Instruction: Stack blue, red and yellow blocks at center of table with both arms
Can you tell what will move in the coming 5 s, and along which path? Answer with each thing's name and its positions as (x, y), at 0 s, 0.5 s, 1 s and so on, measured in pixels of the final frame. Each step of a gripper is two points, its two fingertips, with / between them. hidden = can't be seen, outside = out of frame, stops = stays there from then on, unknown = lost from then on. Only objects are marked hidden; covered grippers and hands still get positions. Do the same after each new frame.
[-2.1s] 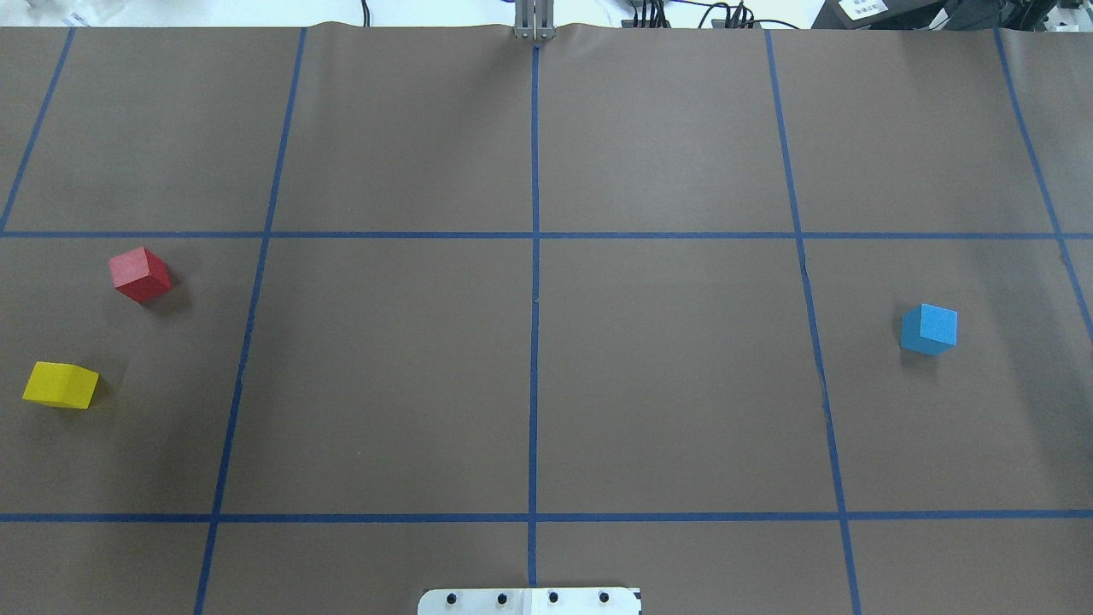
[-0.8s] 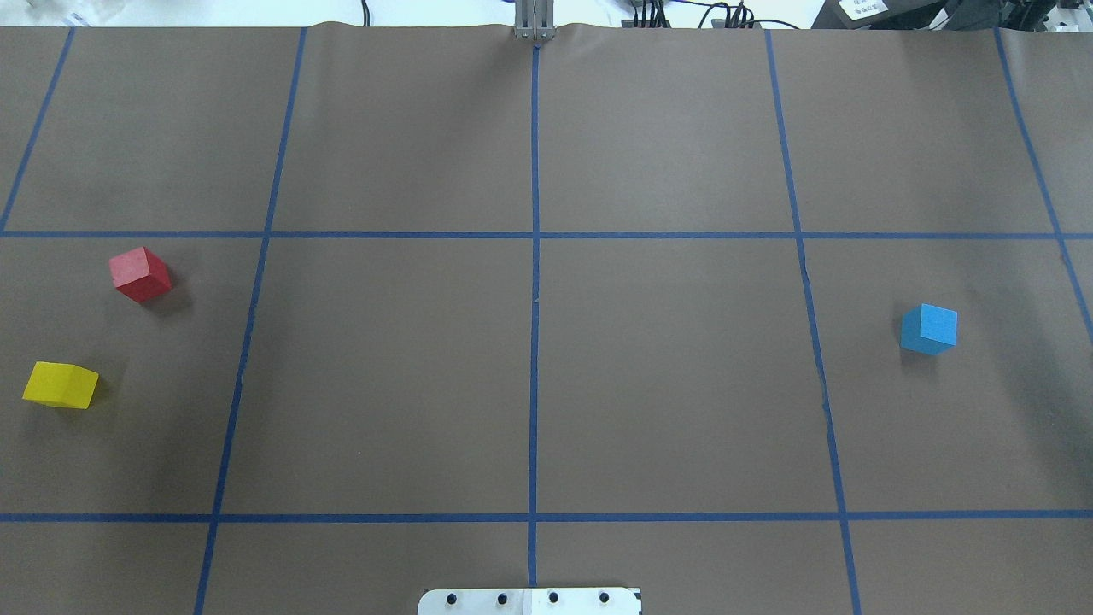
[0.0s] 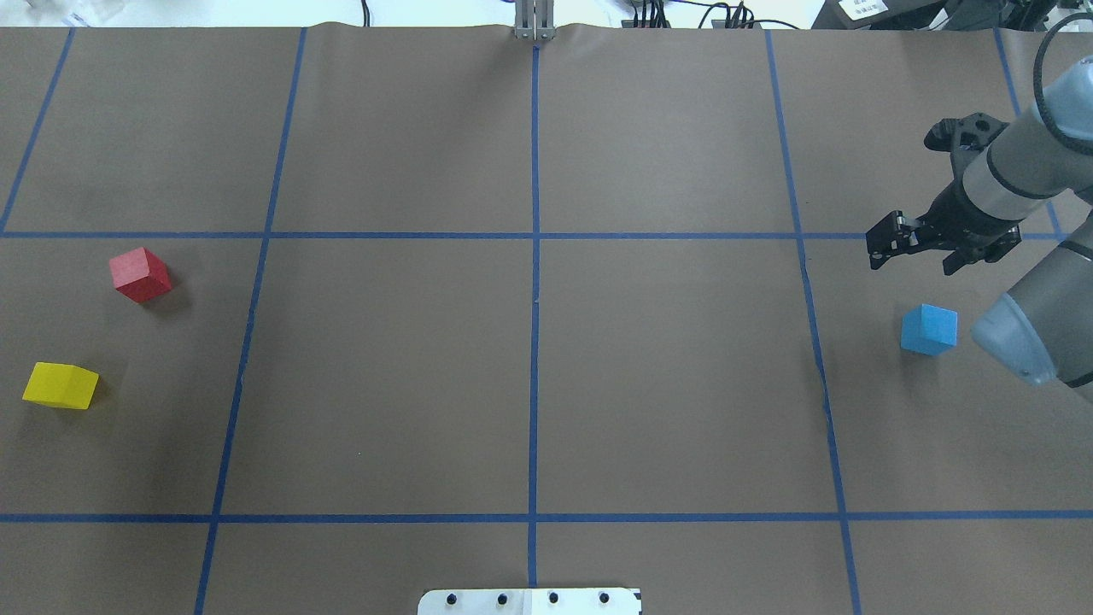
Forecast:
blue block: (929, 330) (929, 330) (929, 330) (929, 330) (929, 330) (929, 330) (924, 318) (918, 303) (866, 232) (740, 200) (586, 229)
robot's right gripper: (877, 263)/(945, 268) (896, 299)/(963, 301) (913, 315)/(978, 317) (911, 317)/(976, 319) (909, 325)/(974, 327) (907, 331)/(969, 332) (910, 334)/(956, 336) (897, 313)/(933, 314) (850, 225)/(889, 229) (716, 208)/(754, 205) (570, 248)/(607, 243)

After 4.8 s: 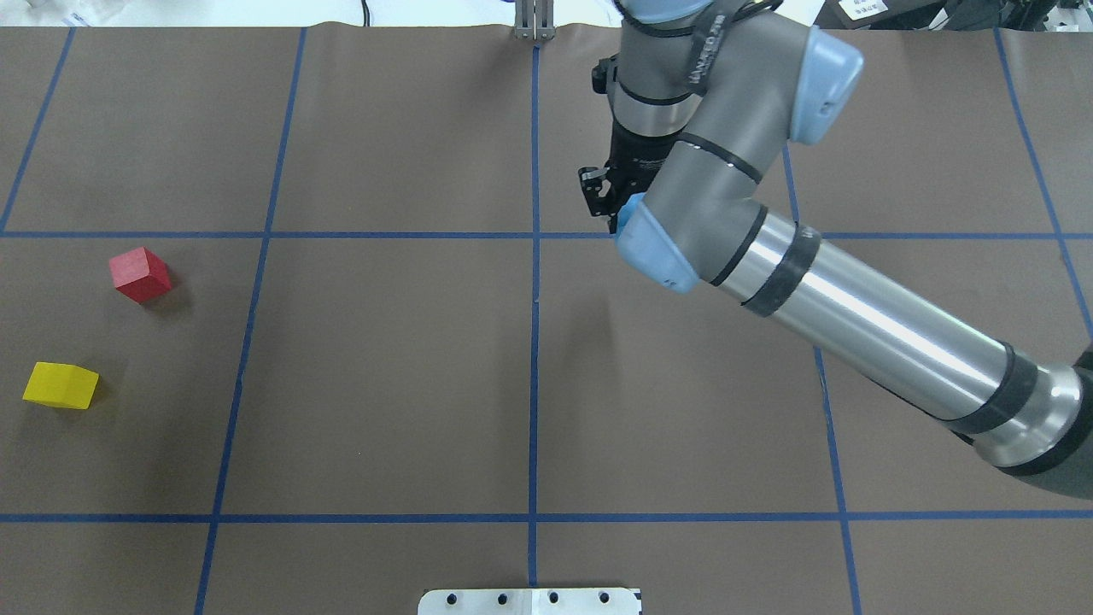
blue block: (625, 207) (533, 258) (512, 265) (520, 277) (528, 288) stops
robot's left gripper: outside outside outside outside outside outside outside outside/(64, 249) (54, 283)/(128, 270) (91, 266)/(160, 254) (95, 266)/(162, 255)
robot's right gripper: (616, 228)/(653, 223) (529, 276)/(564, 272) (505, 275)/(540, 274) (507, 278)/(541, 280) (515, 291)/(551, 294) (502, 282)/(564, 285) (579, 224)/(646, 228) (727, 179)/(797, 168) (806, 174)/(875, 157) stops

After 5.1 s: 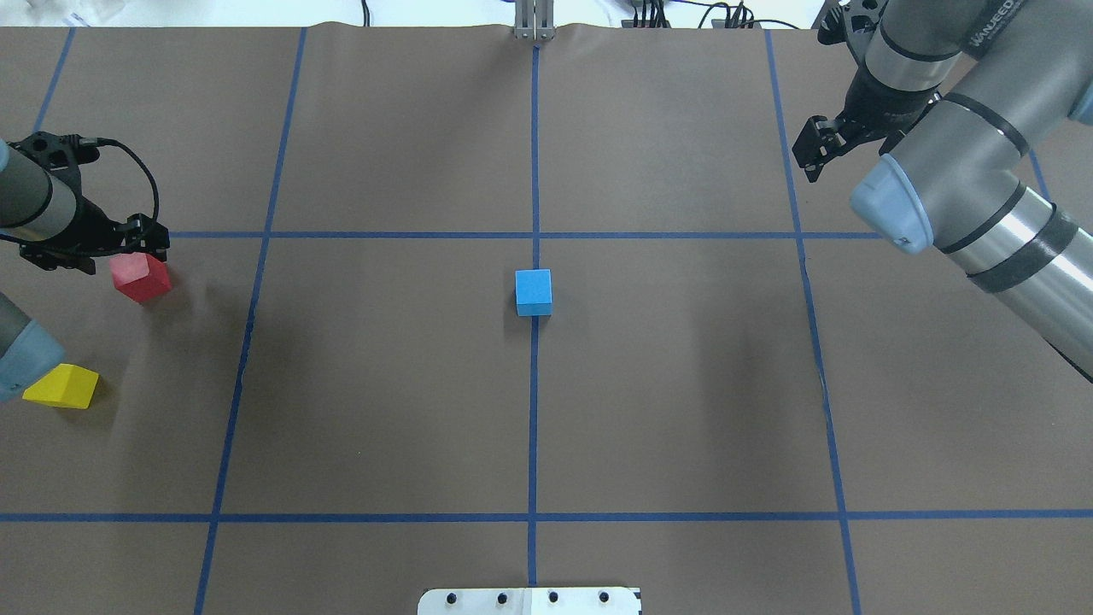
red block: (140, 275) (140, 275) (140, 275) (140, 275) (179, 264) (229, 250) (283, 239) (369, 252) (455, 264) (528, 276) (531, 278)
robot's left gripper: (95, 266)/(162, 255) (95, 269)/(161, 257) (98, 276)/(164, 265) (103, 282)/(167, 271) (120, 281)/(157, 275) (125, 262)/(168, 257) (269, 239)/(315, 237) (446, 223)/(488, 220) (500, 252)/(539, 249) (509, 280)/(546, 279) (513, 282)/(550, 282)
robot's right gripper: (812, 177)/(880, 161) (814, 178)/(882, 162) (815, 180)/(883, 163) (815, 180)/(884, 163) (815, 180)/(883, 163) (817, 176)/(886, 159) (821, 174)/(890, 159) (837, 176)/(905, 162) (866, 175)/(931, 165) stops

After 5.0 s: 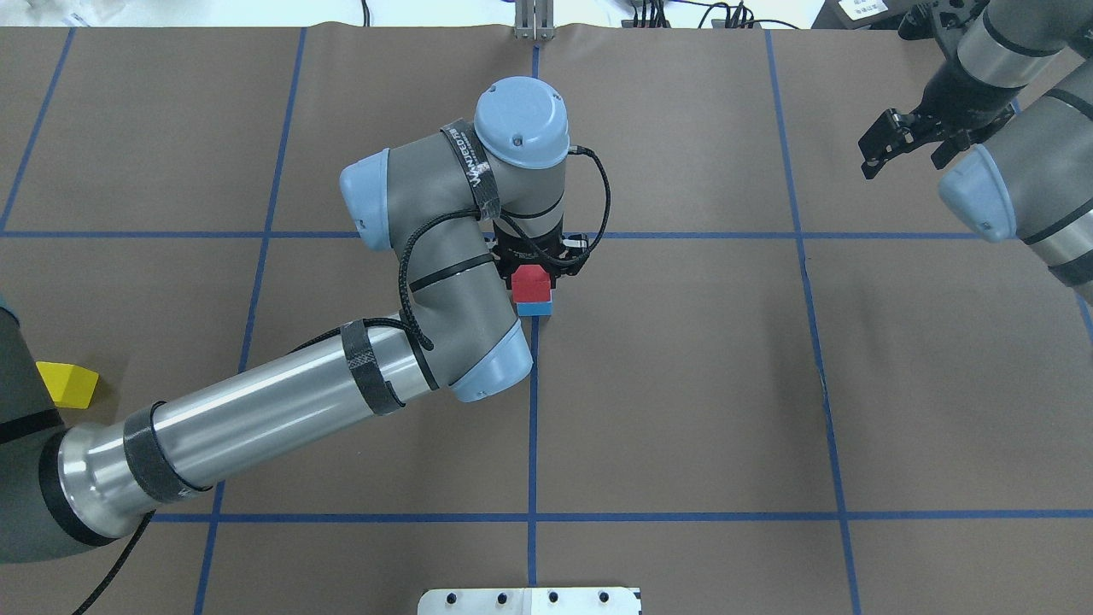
robot's left gripper: (513, 282)/(550, 282) (515, 281)/(552, 281) (510, 279)/(562, 278) (501, 264)/(567, 262) (358, 223)/(432, 229) (95, 253)/(170, 272) outside/(46, 332) outside/(44, 339) outside/(50, 339) outside/(63, 351) (5, 354)/(73, 360)

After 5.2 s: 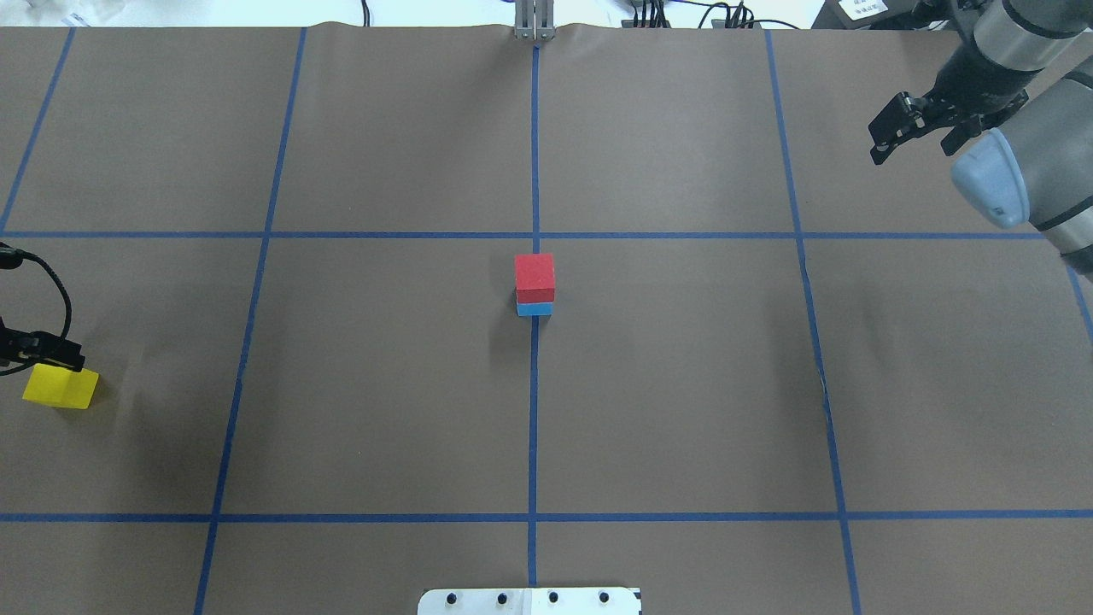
yellow block: (62, 384) (62, 384) (65, 384) (78, 383) (217, 297) (384, 251) (532, 233) (538, 247) (531, 250) stops
robot's left gripper: (11, 358)/(78, 364) (24, 379)/(89, 386) (35, 388)/(92, 395) (71, 384)/(110, 388) (193, 294)/(239, 297) (395, 244)/(442, 243) (510, 244)/(553, 241) (517, 255)/(559, 254) stops

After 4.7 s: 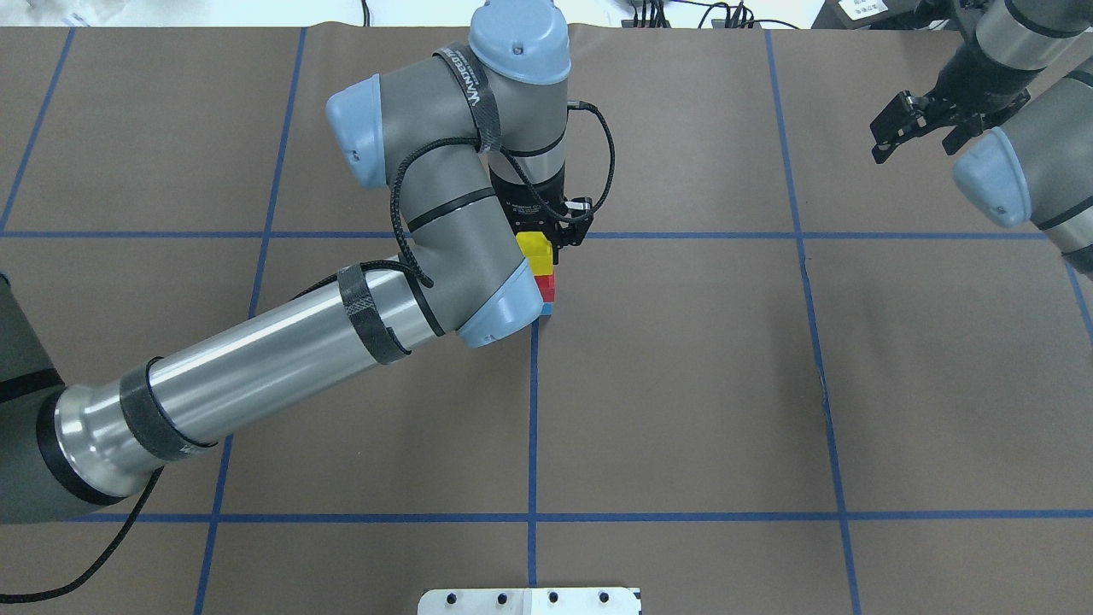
robot's left gripper: (512, 259)/(552, 258) (504, 257)/(556, 256) (498, 253)/(567, 248) (397, 230)/(473, 227) (72, 223)/(152, 234) outside outside outside outside stops
robot's right gripper: (878, 159)/(944, 150) (878, 158)/(944, 149) (879, 158)/(945, 149) (892, 153)/(959, 144) (914, 147)/(983, 138) (1027, 130)/outside outside outside outside outside outside

